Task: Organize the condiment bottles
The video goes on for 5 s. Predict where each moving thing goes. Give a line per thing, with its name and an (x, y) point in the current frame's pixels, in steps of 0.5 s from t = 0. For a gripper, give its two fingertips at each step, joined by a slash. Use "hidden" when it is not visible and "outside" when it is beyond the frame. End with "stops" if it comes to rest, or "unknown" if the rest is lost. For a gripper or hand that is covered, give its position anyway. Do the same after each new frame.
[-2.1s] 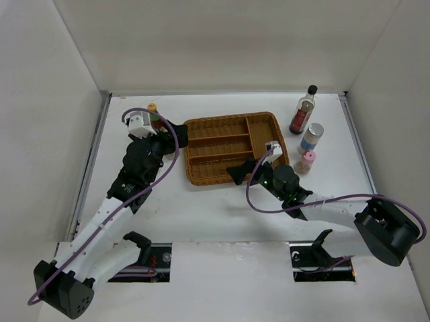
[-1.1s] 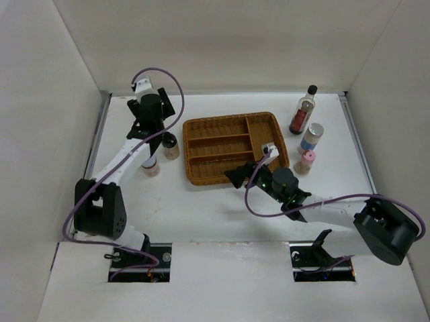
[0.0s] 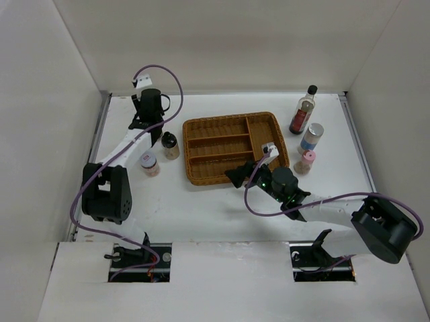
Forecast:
yellow-capped sauce bottle: hidden (172, 106) (202, 120) (205, 133) (202, 139) stops
robot's left gripper: (145, 108)/(153, 106) (160, 81)/(169, 79) (195, 96)/(204, 96) (198, 113)/(207, 113) (195, 126)/(203, 127) (191, 130)/(203, 130) (181, 126)/(199, 124) (164, 144)/(182, 141) (160, 143)/(177, 139) (161, 138)/(174, 134) (159, 135)/(175, 131)
robot's right gripper: (225, 171)/(237, 167) (231, 169)/(242, 166) (244, 161)/(252, 160) (244, 161)/(253, 160) (243, 162)/(253, 161) (243, 162)/(253, 161) (243, 162)/(253, 161) (242, 163)/(254, 162) stops

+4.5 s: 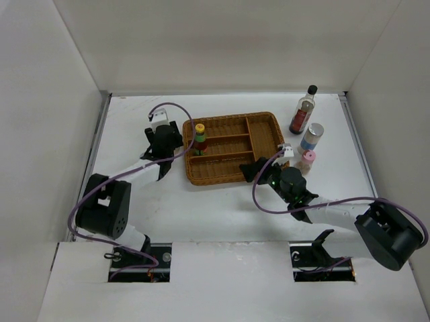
short white-lidded jar: (149, 164) (149, 164) (149, 164) (149, 164) (149, 164) hidden hidden hidden hidden (184, 129) hidden
robot's left gripper: (161, 138)/(174, 134) (159, 135)/(175, 131) (184, 159)/(200, 159) (194, 163)/(209, 164) (189, 161)/(210, 162) (138, 161)/(160, 151) (135, 167)/(154, 156) (139, 162)/(151, 155) (138, 147)/(154, 140) (210, 126)/(227, 128) (237, 145)/(252, 150)
robot's right gripper: (240, 165)/(253, 164) (240, 165)/(253, 164) (240, 164)/(253, 163) (240, 164)/(253, 163) (241, 163)/(254, 162) (250, 157)/(254, 157) (248, 163)/(261, 159) (262, 167)/(274, 158) (272, 163)/(284, 156) (288, 156)/(301, 155) (296, 154)/(310, 158)

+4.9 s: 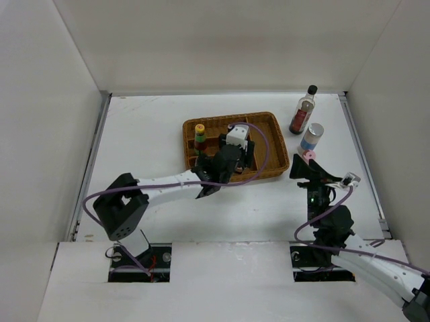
tall glass bottle with red label: (302, 112) (302, 112) (302, 112) (302, 112) (302, 112) (302, 112) (302, 112) (292, 103) (280, 93) (241, 107) (237, 102)
robot's left gripper: (236, 145)/(251, 149) (241, 150)/(255, 155) (238, 151)/(261, 158) (191, 129)/(216, 128) (141, 160)/(161, 147) (150, 170)/(170, 156) (145, 171)/(163, 156) (146, 171)/(164, 156) stops
robot's right gripper: (296, 154)/(310, 158) (295, 154)/(310, 159) (295, 154)/(309, 159) (293, 147)/(296, 148) (308, 86)/(329, 96) (303, 91)/(326, 98) (306, 85)/(324, 91) (309, 89)/(318, 91) (289, 68)/(299, 69) (239, 75)/(248, 73) (235, 79)/(244, 78)

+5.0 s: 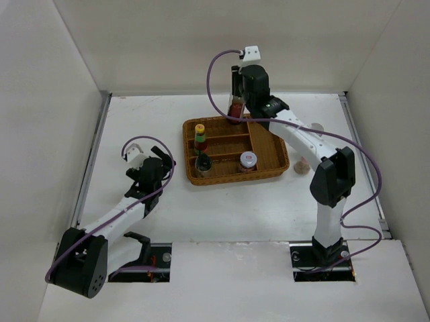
tall glass bottle with red label: (236, 102) (239, 114) stops
silver-lidded shaker with blue label: (310, 138) (310, 138) (310, 138) (310, 138) (310, 138) (297, 128) (281, 116) (268, 114) (262, 119) stops
robot's right gripper: (236, 79)/(244, 78) (235, 94)/(243, 93) (228, 96)/(249, 93) (302, 98)/(324, 108) (308, 127)/(329, 136) (309, 126)/(324, 131) (281, 95)/(297, 98) (262, 106)/(277, 107) (254, 109)/(273, 110) (293, 120)/(315, 129) (302, 149)/(321, 158)

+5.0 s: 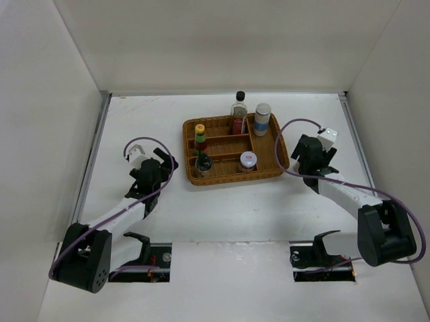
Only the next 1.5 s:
pink-capped spice jar: (305, 162) (305, 160) hidden (267, 156)
robot's right gripper: (302, 150)/(320, 158) (300, 139)/(313, 144) (266, 146)/(279, 147) (260, 146)/(283, 149)

